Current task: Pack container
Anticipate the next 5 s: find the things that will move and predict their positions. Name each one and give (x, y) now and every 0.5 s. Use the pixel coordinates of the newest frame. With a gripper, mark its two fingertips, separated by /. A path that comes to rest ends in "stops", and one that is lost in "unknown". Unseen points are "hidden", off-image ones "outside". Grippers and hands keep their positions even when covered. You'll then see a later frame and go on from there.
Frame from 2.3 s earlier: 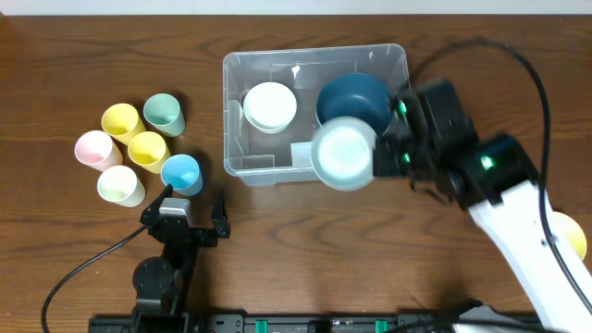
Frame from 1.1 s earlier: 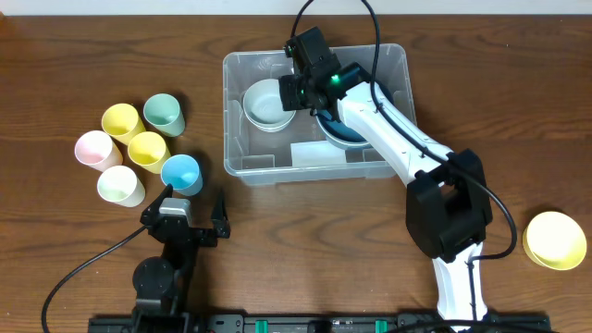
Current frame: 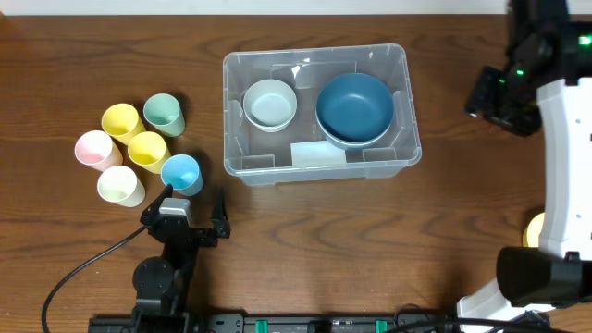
yellow bowl: (555, 240) (555, 240) (555, 240) (555, 240) (555, 240) (555, 240) (553, 241) (465, 157) (370, 66) (306, 41) (274, 68)
robot's right gripper: (469, 110)/(499, 122) (506, 167)/(530, 183) (517, 215)/(538, 238) (552, 204)/(569, 228) (545, 209)/(561, 232) (533, 215)/(542, 228) (535, 221)/(535, 221) (545, 126)/(545, 126) (362, 51)/(362, 51) (262, 64)/(262, 64) (250, 93)/(250, 93)

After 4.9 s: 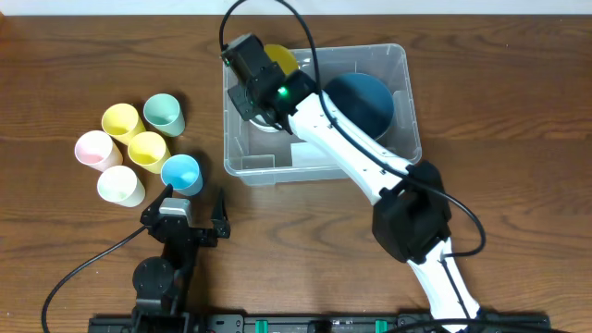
yellow bowl: (274, 68) hidden (269, 102) stops
robot's left gripper: (173, 185)/(221, 189) (173, 185)/(221, 189) (173, 185)/(221, 189) (173, 185)/(221, 189) (173, 185)/(221, 189) (165, 180)/(219, 191) (166, 172)/(219, 174) (173, 167)/(220, 162) (161, 163)/(200, 136) (172, 166)/(204, 139) (194, 163)/(195, 163)
robot's right gripper: (249, 89)/(249, 89) (242, 112)/(264, 101) (255, 102)/(288, 86) (441, 55)/(507, 62) (557, 81)/outside (567, 83)/outside stops

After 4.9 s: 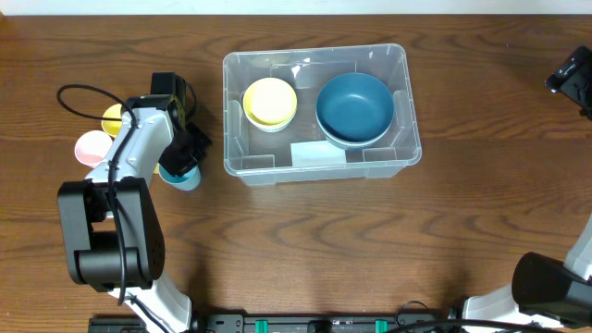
blue cup: (180, 171) (175, 162) (197, 115) (259, 95) (278, 125) (291, 139) (302, 147) (308, 147) stops
robot's left gripper: (194, 164)/(196, 162) (191, 155)/(191, 154) (212, 117)/(213, 116) (282, 87)/(283, 87) (304, 123)/(305, 123) (318, 148)/(318, 148) (315, 153)/(322, 154) (308, 149)/(323, 151) (296, 107)/(321, 110) (176, 87)/(201, 77) (166, 98)/(191, 93)

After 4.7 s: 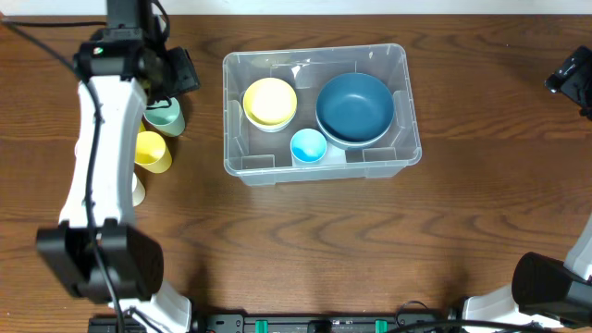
mint green cup: (165, 115) (165, 115) (167, 110) (171, 102) hidden hidden (310, 140) stops
robot's left gripper: (168, 85)/(193, 76) (168, 105)/(192, 100) (171, 118)/(174, 118) (186, 104)/(187, 104) (240, 94)/(241, 94) (312, 129)/(313, 129) (315, 142)/(331, 151) (278, 120)/(304, 129) (159, 110)/(189, 105) (151, 144)/(176, 136) (174, 155)/(174, 154)

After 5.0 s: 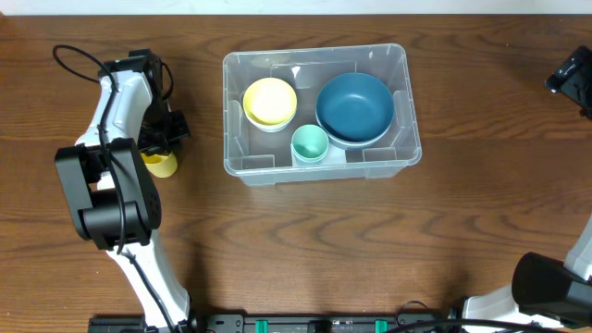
yellow cup: (156, 157) (183, 111) hidden hidden (310, 141) stops
yellow cup: hidden hidden (121, 124) (121, 124) (121, 124) (121, 124) (121, 124) (121, 124) (123, 126) (132, 115) hidden
robot's left gripper: (174, 155)/(174, 154) (206, 105)/(207, 105) (312, 124)/(313, 124) (316, 138)/(322, 141) (296, 125)/(323, 133) (154, 104)/(185, 94) (125, 96)/(152, 86) (121, 104)/(146, 95) (130, 121)/(150, 114) (147, 109)/(148, 109) (182, 72)/(183, 72)

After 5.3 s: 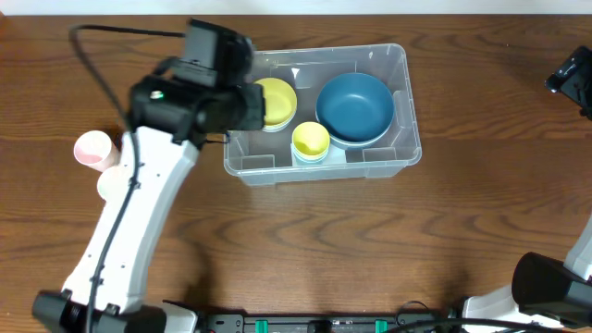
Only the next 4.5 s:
pink cup: (97, 151) (97, 151) (97, 151) (97, 151) (97, 151) hidden (97, 151) (97, 151) (106, 148) (142, 111)
robot's left gripper: (253, 106)/(254, 106) (264, 146)/(265, 146) (265, 157)/(267, 157) (257, 156)/(274, 158) (258, 126)/(277, 128) (131, 88)/(158, 78) (98, 123)/(119, 109) (100, 139)/(119, 126) (122, 149)/(124, 148) (143, 99)/(144, 98)

